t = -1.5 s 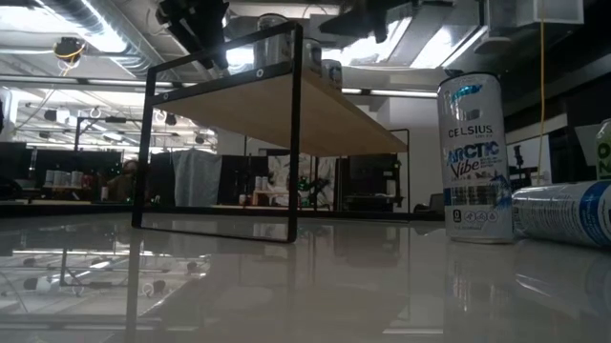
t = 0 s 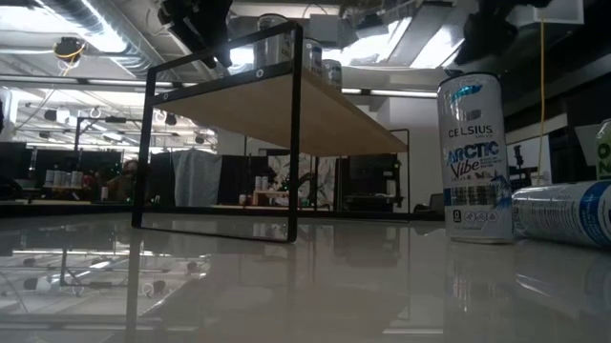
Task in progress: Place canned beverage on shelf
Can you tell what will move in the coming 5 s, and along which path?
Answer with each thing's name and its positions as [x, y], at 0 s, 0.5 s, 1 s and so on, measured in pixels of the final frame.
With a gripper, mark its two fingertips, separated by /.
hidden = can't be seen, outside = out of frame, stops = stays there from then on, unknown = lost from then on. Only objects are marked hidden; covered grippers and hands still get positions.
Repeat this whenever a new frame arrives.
white Celsius Arctic Vibe can: [475, 158] [475, 158] [475, 158] [475, 158] [478, 157] [480, 155] [457, 123] [396, 46] [376, 45] [367, 63] [361, 71]
robot's left gripper: [214, 68]/[229, 68] [214, 68]/[229, 68] [214, 68]/[229, 68] [214, 68]/[229, 68] [214, 68]/[229, 68] [214, 68]/[229, 68] [214, 68]/[229, 68] [217, 67]/[232, 66] [225, 65]/[242, 61] [230, 63]/[248, 58] [230, 63]/[248, 58]
robot's right gripper: [476, 18]/[453, 65] [479, 61]/[458, 97] [471, 76]/[451, 109] [471, 107]/[450, 135] [464, 132]/[445, 155] [455, 152]/[443, 166] [456, 82]/[433, 110] outside/[378, 15] [360, 43]/[357, 59] [353, 63]/[351, 80] [345, 56]/[344, 75]

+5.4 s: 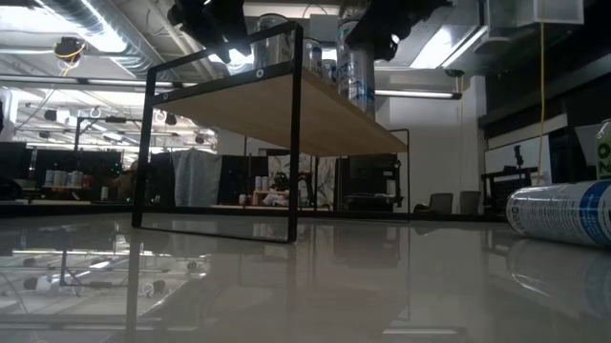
robot's left gripper: [230, 63]/[248, 58] [231, 65]/[248, 55] [284, 29]/[307, 0] [342, 39]/[373, 13] [339, 55]/[372, 37] [341, 56]/[374, 37] [349, 42]/[383, 18] [367, 4]/outside outside outside outside
robot's right gripper: [345, 44]/[344, 64] [366, 9]/[362, 30] [401, 1]/[391, 23] [407, 37]/[393, 56] [396, 50]/[382, 65] [394, 49]/[380, 64] [394, 50]/[380, 64] [398, 27]/[385, 42] [398, 6]/[387, 25] [400, 1]/[388, 24] outside/[369, 14]

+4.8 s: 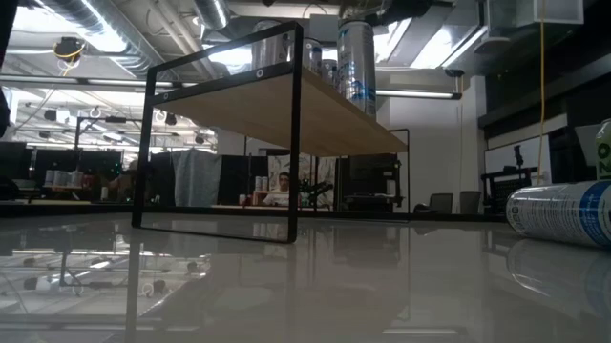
robot's left gripper: [327, 2]/outside outside outside outside outside outside outside stops
robot's right gripper: [391, 2]/[381, 25] outside/[359, 11] [345, 16]/[351, 31] [344, 38]/[352, 48] [343, 43]/[351, 52] [344, 39]/[345, 49] [354, 34]/[341, 45] [355, 43]/[342, 51] [356, 46]/[341, 54] [355, 46]/[344, 55] [353, 40]/[345, 51]

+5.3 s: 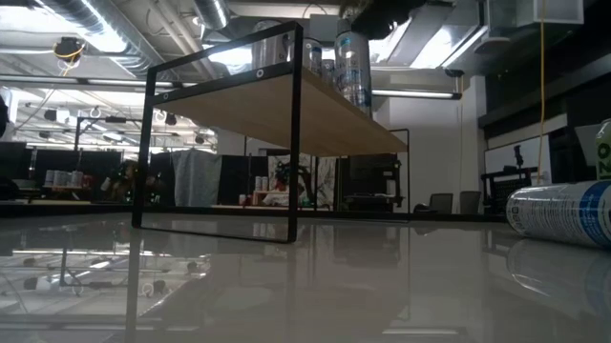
robot's right gripper: [351, 30]/[345, 45] [346, 3]/[350, 32] [338, 17]/[353, 37] [336, 20]/[354, 40] [331, 40]/[350, 56] [333, 42]/[351, 58] [337, 46]/[352, 59] [339, 44]/[345, 57] [351, 41]/[345, 53] [360, 43]/[349, 54] [359, 44]/[349, 55]

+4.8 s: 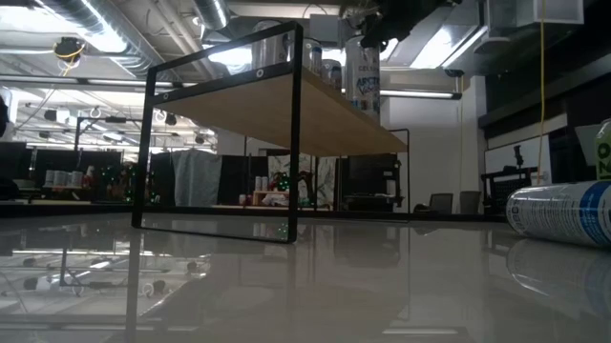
robot's right gripper: [359, 45]/[349, 55] [358, 45]/[348, 55] [358, 50]/[348, 61] [354, 47]/[344, 57] [351, 44]/[343, 55] [362, 17]/[353, 34] [387, 13]/[386, 42] [394, 49]/[406, 64] [355, 50]/[376, 65] [351, 53]/[372, 68] [350, 52]/[370, 68]

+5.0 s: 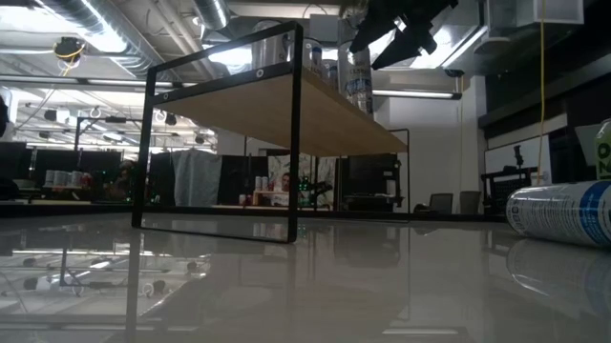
robot's right gripper: [350, 52]/[370, 68] [349, 52]/[373, 68] [344, 54]/[370, 66] [337, 72]/[365, 79] [334, 68]/[362, 76] [338, 73]/[355, 80] [348, 67]/[362, 74] [348, 70]/[357, 79] [348, 69]/[357, 79] [347, 69]/[357, 80] [345, 54]/[356, 68]

